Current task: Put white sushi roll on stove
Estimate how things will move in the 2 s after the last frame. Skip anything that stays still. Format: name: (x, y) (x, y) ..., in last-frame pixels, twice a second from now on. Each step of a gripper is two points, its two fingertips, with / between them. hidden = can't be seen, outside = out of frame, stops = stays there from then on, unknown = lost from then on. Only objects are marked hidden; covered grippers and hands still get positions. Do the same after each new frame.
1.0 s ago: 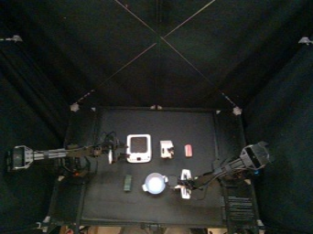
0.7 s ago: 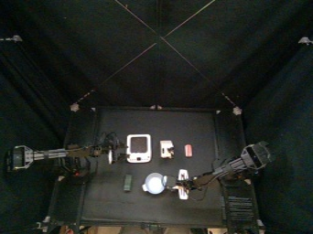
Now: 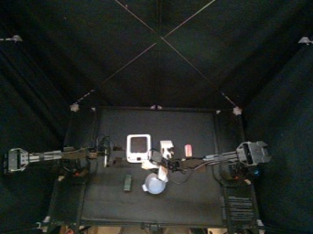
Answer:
white sushi roll: (148, 166) (140, 147) (139, 144) stops
right gripper: (148, 169)/(150, 163) (138, 150)/(142, 144) (137, 147)/(141, 141) stops

